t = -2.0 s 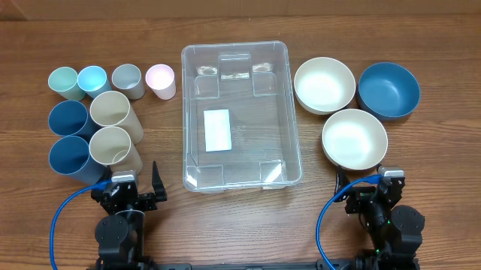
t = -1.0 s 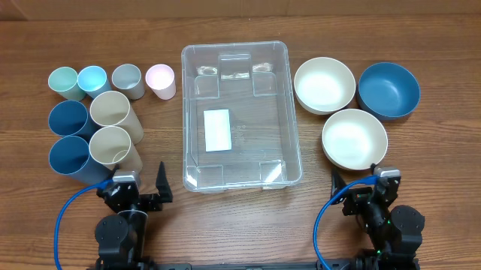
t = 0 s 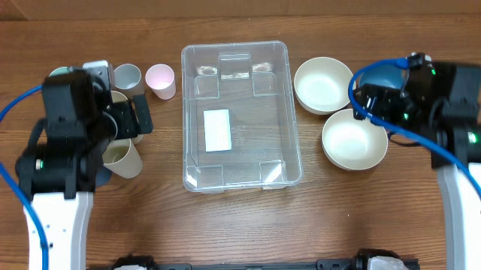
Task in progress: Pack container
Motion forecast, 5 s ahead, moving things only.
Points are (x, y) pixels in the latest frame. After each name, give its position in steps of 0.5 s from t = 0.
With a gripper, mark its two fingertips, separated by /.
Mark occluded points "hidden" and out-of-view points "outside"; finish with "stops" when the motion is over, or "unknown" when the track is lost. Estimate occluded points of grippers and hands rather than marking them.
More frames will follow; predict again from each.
cream bowl: (354, 140) (354, 140) (354, 140) (354, 140) (353, 142) (362, 113) (248, 90) (244, 79) (244, 96) (244, 102) (244, 102)
robot's left gripper: (98, 110)/(144, 103) (108, 118)/(150, 111) (115, 122)/(156, 116) stops
robot's right gripper: (351, 96)/(390, 104) (380, 124)/(410, 149) (371, 144)/(391, 165) (367, 148)/(383, 166) (373, 162)/(373, 162) (394, 140)/(394, 140) (280, 90)/(280, 90) (274, 77)/(274, 77) (264, 73)/(279, 72) (365, 63)/(388, 73) (401, 110)/(415, 126)

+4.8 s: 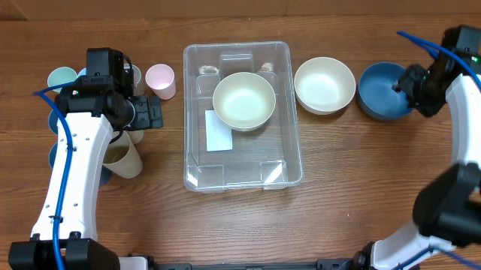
blue bowl: (389, 91) (389, 91) (386, 97) (283, 60) (245, 97) stops
cream bowl: (325, 86) (325, 86) (322, 86) (322, 86) (322, 86) (322, 86) (322, 85) (326, 83) (289, 73) (251, 86) (245, 97)
robot's right gripper: (396, 90)/(414, 105) (401, 110)/(407, 117) (407, 118)/(407, 118) (311, 75)/(311, 75) (269, 91)/(281, 92) (351, 57)/(372, 67) (345, 89)/(357, 96) (349, 103)/(349, 103) (341, 60)/(341, 60) (275, 92)/(277, 92) (265, 113)/(274, 114)

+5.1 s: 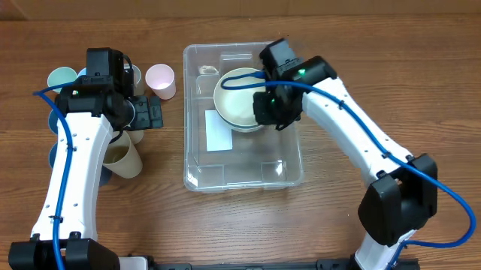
cream bowl: (244, 102) (244, 100) (240, 92) stops
blue bowl: (244, 100) (244, 98) (241, 89) stops
cream bowl: (245, 97) (244, 96) (241, 87) stops
robot's left gripper: (115, 122)/(155, 116) (115, 122)/(155, 116) (115, 122)/(155, 116) (118, 117)/(157, 110) (112, 95)/(155, 85) (12, 114)/(40, 80) (2, 94)/(22, 60) (45, 107)/(63, 79) (48, 106)/(59, 90) (48, 99)/(55, 89) (60, 88)/(61, 87)
robot's right gripper: (261, 119)/(265, 119) (256, 128)/(256, 128) (246, 121)/(261, 119) (328, 82)/(361, 95) (391, 80)/(422, 110) stops

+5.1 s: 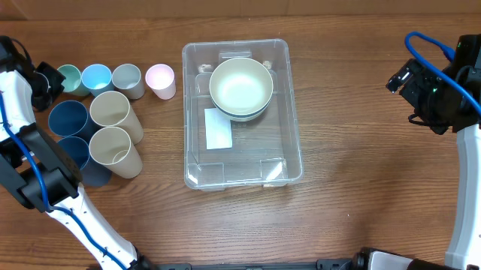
small green cup: (72, 80) (42, 43) (157, 26) (260, 64) (253, 102) (273, 125) (267, 126) stops
robot's left gripper: (61, 89)/(61, 89) (26, 55)/(26, 54) (160, 26)/(160, 26) (248, 53)/(248, 53) (238, 99)/(238, 99) (263, 114)/(264, 114) (259, 109)/(265, 111) (90, 58)/(112, 51) (56, 93)/(73, 80) (77, 83)/(95, 71) (81, 93)/(98, 83)

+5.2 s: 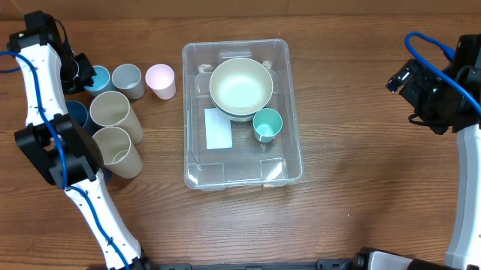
small light blue cup: (98, 81) (159, 89) (219, 96) (268, 104) (268, 113) (268, 122) stops
small gray cup: (129, 81) (129, 81) (129, 81) (129, 81) (129, 81) (129, 81) (129, 81) (130, 80) (133, 77) (126, 70) (122, 42)
robot's left gripper: (86, 88)/(91, 85) (65, 69)/(65, 69) (170, 42)/(170, 42) (250, 98)/(251, 98) (251, 105)/(256, 107) (155, 44)/(184, 43) (92, 78)/(112, 68) (106, 80)/(124, 71) (119, 78)/(119, 78) (111, 67)/(111, 67) (103, 51)/(103, 51)

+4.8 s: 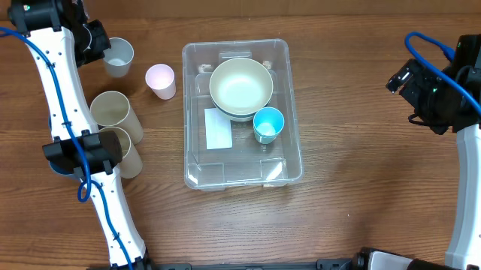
small gray cup: (117, 57) (130, 19) (209, 104) (223, 137) (210, 137) (218, 137) (225, 139) (221, 138) (216, 137) (218, 138) (221, 138)
small pink cup: (161, 81) (161, 81) (161, 81) (161, 81) (161, 81) (161, 81) (161, 81) (161, 80) (159, 71) (182, 53) (222, 44)
robot's left gripper: (103, 55)/(103, 55) (112, 19)/(112, 19) (217, 52)/(217, 52) (188, 57)/(220, 61) (100, 52)/(132, 43) (136, 72)/(159, 66) (136, 82)/(154, 79) (146, 80)/(146, 80) (149, 77)/(149, 77) (144, 40)/(144, 40) (255, 88)/(256, 88)

